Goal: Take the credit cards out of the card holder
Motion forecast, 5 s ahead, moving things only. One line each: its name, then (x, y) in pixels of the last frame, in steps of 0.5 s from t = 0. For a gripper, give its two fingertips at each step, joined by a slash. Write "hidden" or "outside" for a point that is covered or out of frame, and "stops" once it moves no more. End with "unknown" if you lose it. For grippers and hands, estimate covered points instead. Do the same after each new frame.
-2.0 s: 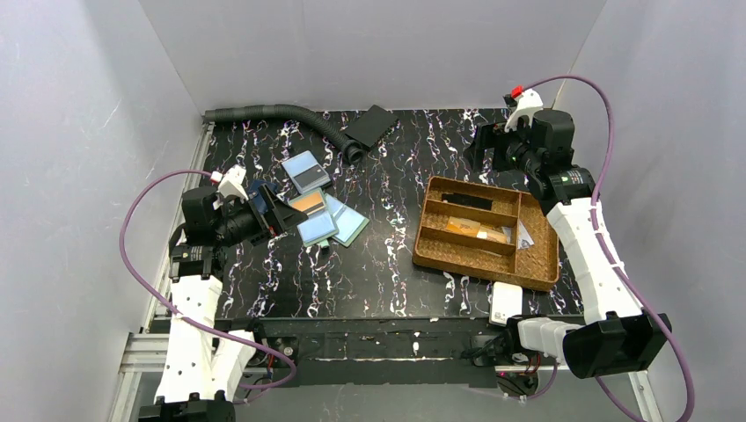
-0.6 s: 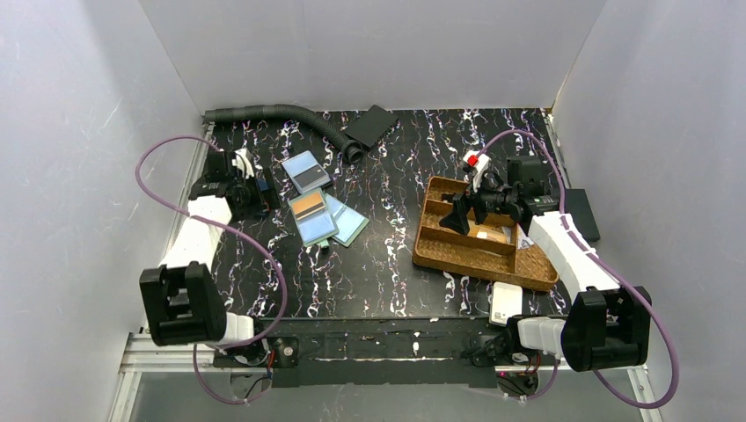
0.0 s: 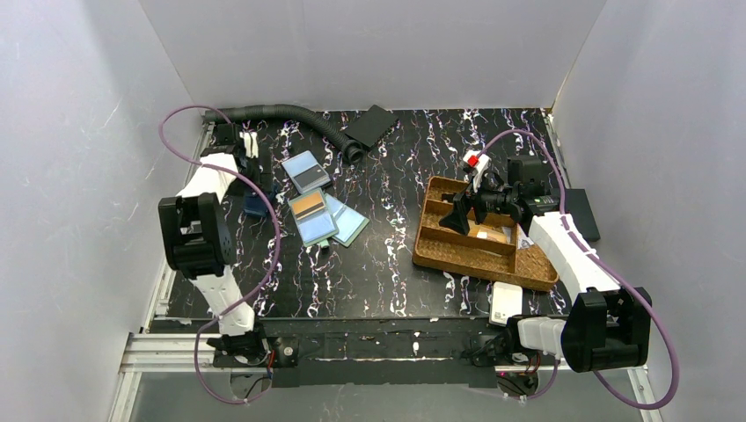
dark blue card holder: (259, 202) (262, 200) (265, 199) (270, 198) (305, 212) (342, 231) (362, 253) (382, 275) (386, 280) stops
robot's left gripper: (242, 195)/(268, 193) (239, 213)/(256, 204) (249, 211)/(260, 202) (256, 207)/(257, 207) (269, 208)/(270, 207) (327, 237)/(327, 236) (363, 268)/(364, 268) (363, 286)/(373, 283) (350, 263)/(375, 274) (370, 261)/(387, 274) (368, 264)/(388, 279)
robot's right gripper: (439, 221)/(453, 200) (439, 221)/(453, 200) (439, 221)/(453, 201) (439, 222)/(453, 201) (439, 223)/(453, 202) (438, 226)/(450, 206) (437, 232)/(448, 211) (438, 234)/(447, 212) (437, 235)/(446, 214) stops

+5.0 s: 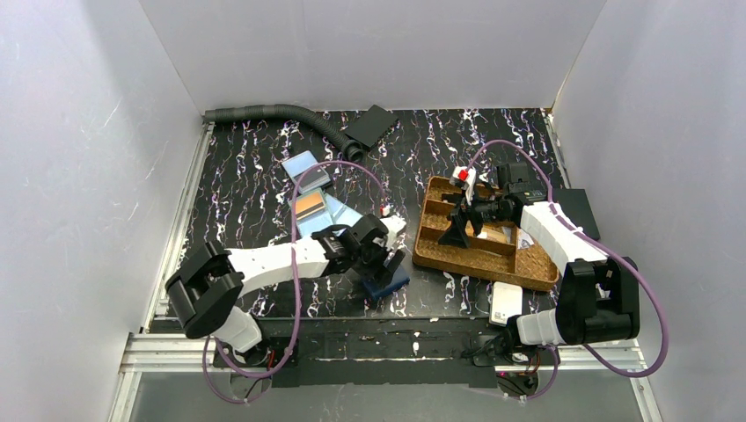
robot's left gripper: (369, 263)/(389, 279) (369, 275)/(383, 281) (375, 279)/(376, 279) (357, 286)/(358, 286) (375, 284)/(376, 283) (364, 283)/(384, 278) (369, 265)/(387, 294) (392, 269)/(396, 287) (388, 254)/(397, 275) (370, 253)/(386, 257) (368, 263)/(386, 260)
robot's right gripper: (438, 240)/(446, 219) (438, 240)/(446, 219) (438, 241)/(446, 220) (432, 247)/(438, 226) (421, 258)/(424, 236) (422, 258)/(425, 236) (423, 260)/(426, 237) (424, 260)/(427, 236) (425, 260)/(427, 236) (418, 273)/(416, 250) (401, 274)/(401, 272)

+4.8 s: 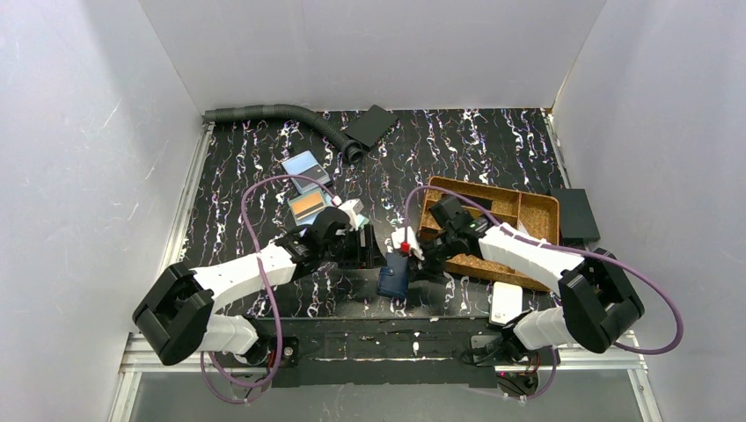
robot's left gripper: (367, 262)/(385, 262) (368, 266)/(385, 263) (371, 281)/(380, 281) (384, 285)/(385, 285) (384, 291)/(385, 290) (377, 290)/(381, 289) (358, 274)/(365, 271) (363, 271)/(367, 269) (366, 268)/(366, 267) stops
robot's right gripper: (408, 280)/(406, 271) (398, 272)/(398, 270) (396, 274)/(396, 272) (392, 271)/(392, 270) (379, 273)/(379, 272) (382, 266)/(383, 261) (379, 272)/(382, 260) (376, 271)/(378, 264) (377, 270)/(377, 270) (376, 283)/(376, 283) (376, 314)/(371, 303)

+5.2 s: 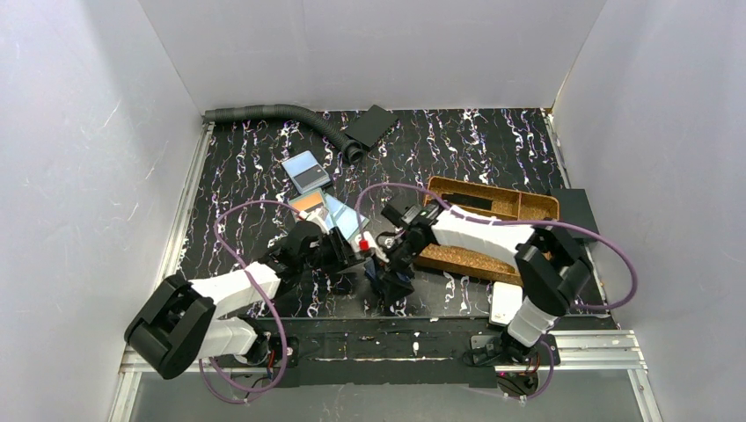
dark blue card holder: (388, 276) (389, 279) (388, 282) (387, 279) (387, 280) (385, 280) (382, 269) (382, 259) stops
robot's left gripper: (356, 261)/(364, 258) (350, 272)/(362, 265) (365, 282)/(380, 270) (373, 286)/(378, 282) (372, 290)/(372, 290) (370, 287)/(370, 287) (362, 287)/(363, 286) (362, 284)/(366, 280) (363, 276)/(373, 270) (367, 274)/(379, 265) (381, 280)/(388, 271)
robot's right gripper: (385, 305)/(377, 289) (391, 296)/(387, 266) (388, 299)/(382, 268) (391, 293)/(387, 263) (387, 296)/(384, 265) (380, 299)/(377, 270) (385, 273)/(386, 264) (387, 257)/(387, 257) stops

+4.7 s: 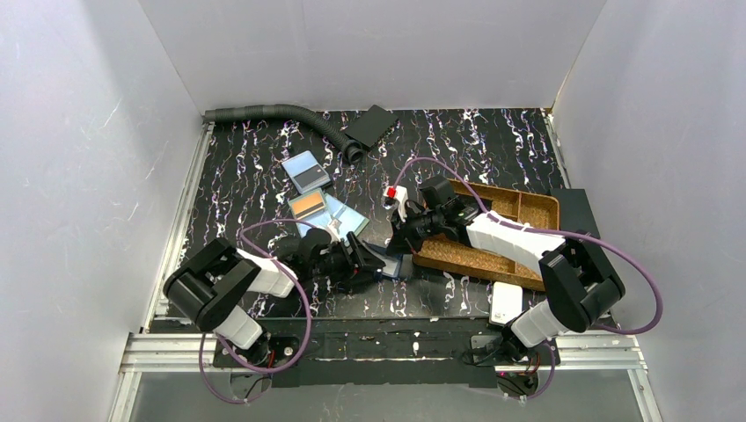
dark blue card holder: (384, 261) (382, 259) (380, 258) (380, 253) (379, 256) (376, 264) (373, 271) (375, 274) stops
robot's left gripper: (373, 275)/(384, 264) (381, 281)/(385, 276) (369, 278)/(369, 277) (364, 271)/(364, 271) (367, 260)/(368, 259) (358, 283)/(359, 283) (356, 290)/(357, 290) (355, 278)/(359, 276) (344, 275)/(354, 268) (321, 274)/(340, 259) (329, 276)/(343, 264)
robot's right gripper: (385, 252)/(385, 252) (386, 250)/(386, 250) (390, 243)/(390, 243) (401, 238)/(401, 238) (397, 238)/(406, 225) (387, 261)/(391, 251) (383, 266)/(383, 266) (381, 265)/(381, 265) (375, 280)/(375, 280) (372, 297)/(372, 288) (374, 304)/(372, 292)

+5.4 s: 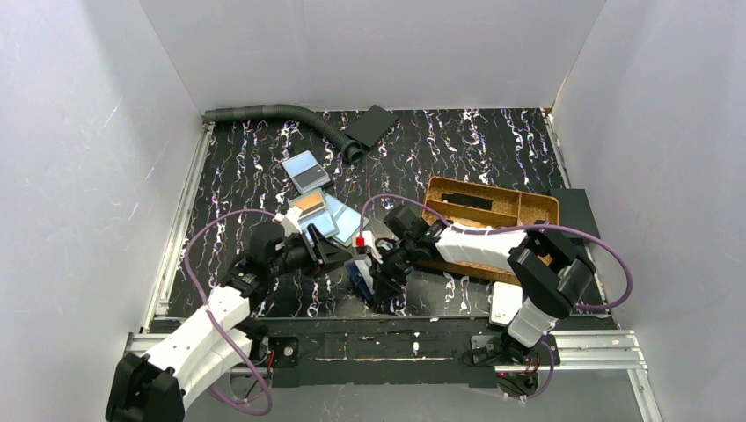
robot's left gripper: (344, 262)/(351, 255) (362, 266)/(365, 262) (365, 276)/(367, 274) (363, 278)/(364, 276) (363, 278)/(365, 276) (363, 278)/(365, 276) (363, 277)/(365, 275) (360, 273)/(369, 266) (364, 267)/(374, 258) (367, 267)/(371, 264) (362, 272)/(366, 268)
robot's right gripper: (374, 301)/(373, 290) (375, 300)/(374, 290) (375, 300)/(375, 290) (385, 263)/(386, 254) (390, 252)/(390, 252) (387, 261)/(387, 260) (385, 265)/(385, 265) (381, 270)/(381, 270) (377, 272)/(378, 271) (377, 277)/(378, 273) (385, 268)/(387, 262)

